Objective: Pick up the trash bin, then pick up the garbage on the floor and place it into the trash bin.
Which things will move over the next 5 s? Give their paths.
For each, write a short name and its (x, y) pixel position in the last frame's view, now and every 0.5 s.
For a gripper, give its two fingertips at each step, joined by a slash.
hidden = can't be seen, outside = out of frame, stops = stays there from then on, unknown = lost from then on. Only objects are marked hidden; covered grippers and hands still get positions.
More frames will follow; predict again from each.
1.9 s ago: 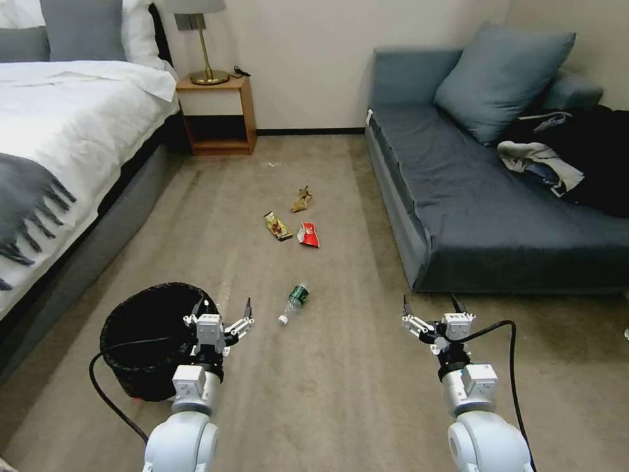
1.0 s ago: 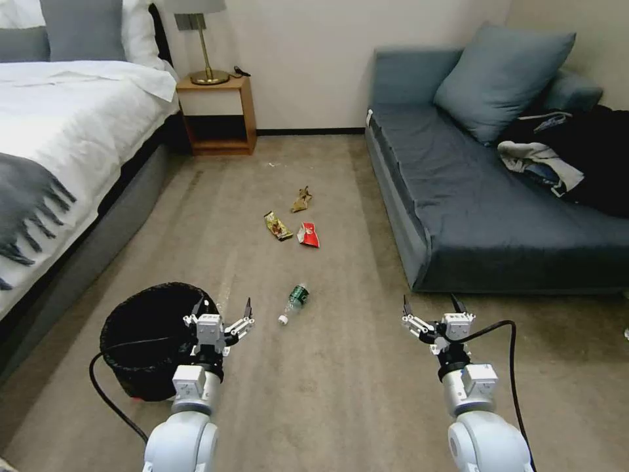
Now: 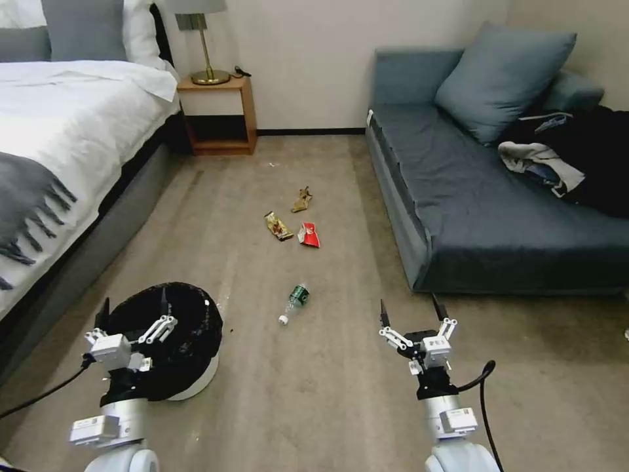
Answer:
trash bin with black liner: (161, 341) (161, 341) (161, 341) (161, 341) (161, 341) (162, 342) (167, 340) (170, 331) (171, 323) stops
clear plastic bottle with green label: (294, 303) (294, 303) (294, 303) (294, 303) (294, 303) (294, 303) (294, 303) (294, 303) (294, 303) (293, 313) (291, 337)
crushed red paper cup: (309, 235) (309, 235) (309, 235) (309, 235) (309, 235) (309, 235) (309, 235) (309, 235) (309, 235) (308, 241) (307, 256)
gold printed snack wrapper: (278, 226) (278, 226) (278, 226) (278, 226) (278, 226) (278, 226) (278, 226) (278, 226) (278, 226) (277, 232) (274, 246)
robot's left gripper: (109, 301)/(164, 290) (111, 303)/(165, 293) (80, 334)/(126, 304) (98, 357)/(137, 326) (102, 373)/(141, 342) (113, 367)/(135, 351) (122, 347)/(125, 346) (110, 299)/(113, 298) (125, 302)/(127, 302) stops
robot's right gripper: (432, 295)/(383, 302) (419, 299)/(373, 310) (411, 293)/(367, 309) (414, 286)/(370, 304) (414, 287)/(370, 305) (414, 287)/(370, 305) (423, 284)/(377, 296) (423, 287)/(377, 299) stops

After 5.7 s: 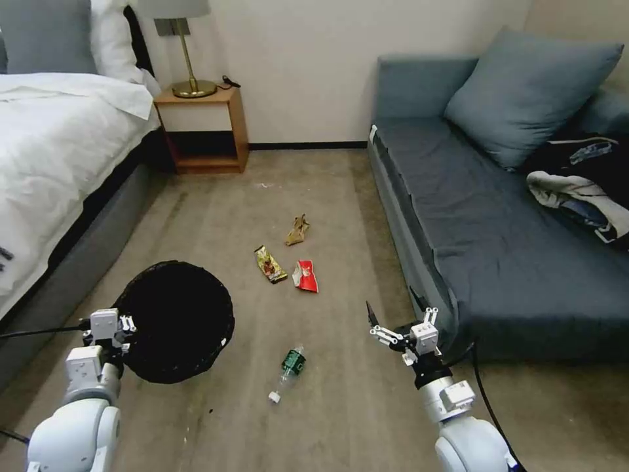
trash bin with black liner: (174, 322) (161, 327) (157, 326) (159, 326) (160, 328) (165, 329) (176, 331) (199, 330) (203, 323) (193, 325) (181, 327)
clear plastic bottle with green label: (288, 372) (288, 370) (288, 370) (288, 370) (291, 360) (296, 345) (282, 327) (210, 309) (215, 327) (216, 344) (201, 346)
robot's left gripper: (123, 303)/(126, 302) (111, 310)/(114, 310) (109, 307)/(112, 306) (108, 305)/(111, 304) (105, 309)/(108, 308) (108, 309)/(111, 308) (127, 313)/(129, 312) (150, 315)/(152, 314) (155, 307)/(157, 307) (140, 307)/(143, 306) (126, 314)/(129, 313)
robot's right gripper: (412, 290)/(369, 304) (350, 333)/(314, 342) (317, 347)/(282, 352) (303, 345)/(270, 350) (307, 352)/(278, 358) (305, 359)/(293, 363) (288, 305)/(287, 305) (214, 294)/(214, 294) (219, 290)/(210, 294) (272, 272)/(242, 283) (402, 268)/(358, 282)

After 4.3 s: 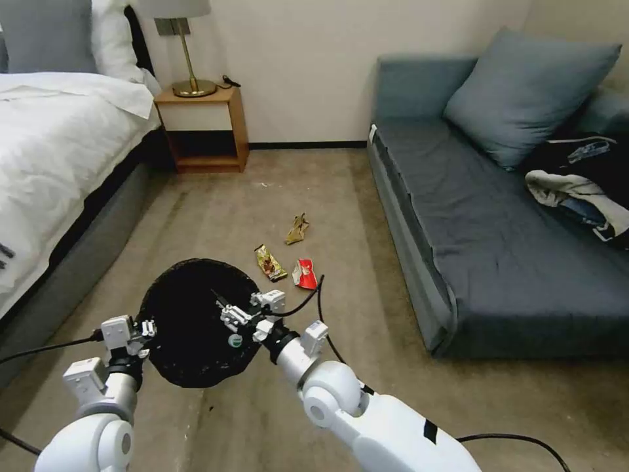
trash bin with black liner: (200, 323) (182, 328) (179, 325) (175, 329) (173, 330) (172, 330) (171, 328) (169, 328) (168, 333) (165, 339) (162, 339)
clear plastic bottle with green label: (225, 341) (201, 348) (200, 343) (196, 348) (194, 349) (192, 350) (191, 348) (190, 347) (188, 351) (185, 358) (182, 358)
crushed red paper cup: (306, 274) (306, 274) (306, 274) (306, 274) (305, 298) (304, 321) (304, 335) stops
gold printed snack wrapper: (270, 264) (270, 264) (270, 264) (270, 264) (267, 285) (263, 306) (261, 319) stops
robot's left gripper: (149, 307)/(151, 307) (130, 315)/(132, 314) (124, 312)/(127, 312) (121, 316)/(124, 315) (118, 317)/(121, 316) (118, 316)/(121, 315) (116, 314)/(119, 313) (112, 310)/(115, 309) (109, 315)/(112, 314) (111, 324)/(114, 323) (107, 325)/(110, 324)
robot's right gripper: (236, 284)/(215, 292) (347, 257)/(307, 277) (442, 291)/(395, 297) (431, 300)/(385, 307) (417, 297)/(373, 305) (411, 295)/(367, 304) (384, 299)/(344, 311) (345, 331)/(311, 341) (325, 333)/(298, 355) (308, 324)/(285, 349) (304, 328)/(287, 346)

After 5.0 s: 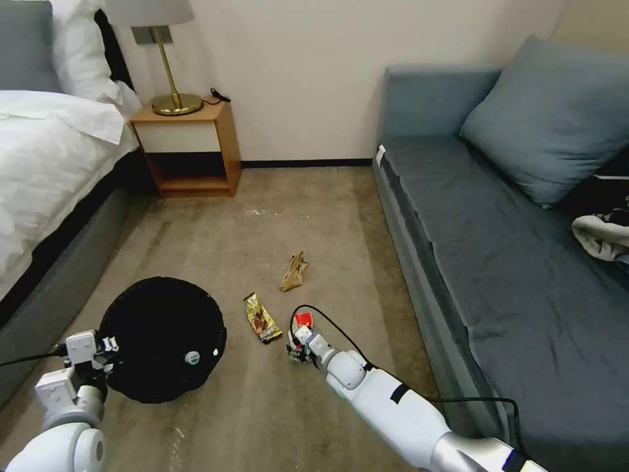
trash bin with black liner: (162, 339) (162, 338) (167, 339) (180, 332) (186, 330) (187, 330) (173, 334) (155, 339) (151, 341) (156, 340) (158, 340)
clear plastic bottle with green label: (182, 358) (182, 357) (186, 358) (206, 349) (214, 347) (213, 348) (195, 353) (173, 359) (167, 360) (172, 359) (173, 358)
crushed red paper cup: (304, 335) (301, 331) (302, 306) (227, 301) (194, 320) (190, 354) (170, 363) (146, 365) (140, 365) (145, 364) (147, 364)
gold printed snack wrapper: (261, 319) (261, 319) (261, 319) (261, 319) (261, 319) (261, 319) (261, 319) (261, 319) (261, 325) (259, 336) (257, 354)
robot's left gripper: (107, 325)/(110, 324) (107, 323)/(110, 323) (113, 325)/(116, 324) (129, 321)/(131, 320) (137, 318)/(140, 317) (138, 317)/(141, 316) (107, 322)/(110, 322) (95, 321)/(98, 320) (105, 317)/(108, 316) stops
robot's right gripper: (304, 328)/(287, 346) (302, 330)/(298, 335) (303, 303)/(303, 303) (233, 284)/(233, 284) (198, 325)/(198, 325) (211, 305)/(195, 323) (339, 266)/(302, 287) (405, 295)/(363, 303) (396, 300)/(354, 311) (389, 298)/(349, 309) (383, 298)/(343, 310)

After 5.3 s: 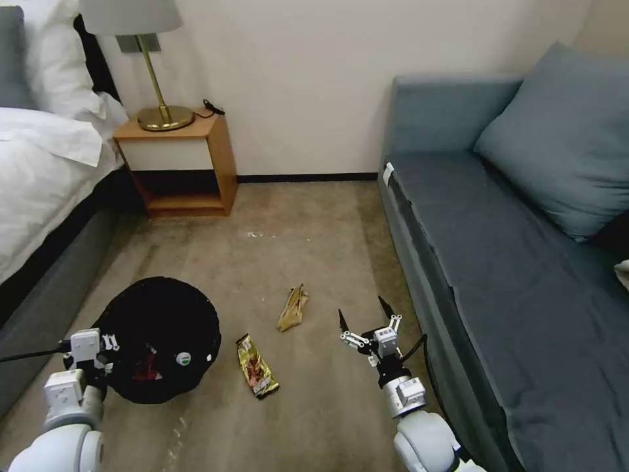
trash bin with black liner: (157, 340) (157, 340) (154, 336) (156, 331) (157, 332) (158, 333) (158, 333) (158, 333) (163, 335) (173, 337) (184, 335)
clear plastic bottle with green label: (173, 359) (172, 359) (171, 354) (173, 350) (176, 350) (176, 351) (176, 351) (176, 352) (181, 354) (191, 356) (203, 354)
crushed red paper cup: (146, 365) (146, 366) (144, 361) (145, 357) (148, 358) (149, 358) (149, 358) (149, 359) (155, 362) (166, 365) (179, 363)
gold printed snack wrapper: (257, 368) (254, 388) (253, 396) (253, 395) (253, 395) (252, 395) (252, 390) (259, 368) (258, 319) (233, 291) (207, 312)
robot's left gripper: (106, 320)/(109, 320) (105, 322)/(108, 321) (101, 318)/(104, 317) (104, 314)/(108, 313) (103, 315)/(106, 315) (104, 316)/(107, 316) (105, 315)/(108, 315) (106, 316)/(109, 316) (109, 316)/(112, 316) (126, 320)/(128, 319) (138, 316)/(141, 316)
robot's right gripper: (380, 299)/(340, 311) (371, 302)/(333, 317) (322, 334)/(292, 360) (292, 366)/(267, 396) (277, 379)/(256, 414) (275, 392)/(260, 427) (276, 402)/(269, 421) (269, 411)/(269, 411) (254, 341)/(254, 341) (187, 345)/(187, 345) (166, 365)/(166, 365)

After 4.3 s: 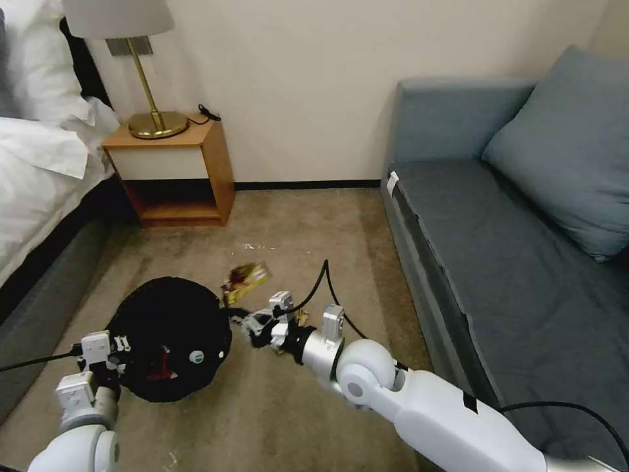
trash bin with black liner: (169, 338) (180, 336) (191, 334) (195, 334) (191, 332) (177, 334) (161, 337) (149, 339) stops
clear plastic bottle with green label: (187, 357) (198, 355) (210, 352) (214, 353) (210, 350) (196, 352) (180, 355) (167, 357) stops
crushed red paper cup: (161, 366) (174, 364) (187, 361) (192, 360) (185, 356) (170, 358) (154, 362) (141, 366) stops
gold printed snack wrapper: (244, 282) (217, 304) (191, 325) (195, 323) (189, 332) (175, 336) (158, 338) (146, 339) stops
robot's left gripper: (119, 322)/(122, 321) (134, 318)/(137, 317) (142, 314)/(144, 314) (144, 313)/(147, 313) (142, 312)/(145, 311) (112, 318)/(115, 317) (96, 321)/(99, 320) stops
robot's right gripper: (220, 315)/(220, 315) (167, 364)/(167, 364) (170, 360)/(170, 360) (185, 343)/(184, 344) (214, 311)/(194, 321) (277, 247)/(240, 264) (345, 256)/(307, 274) (416, 266)/(371, 275) (403, 275)/(358, 288) (388, 275)/(347, 288) (385, 274)/(344, 287)

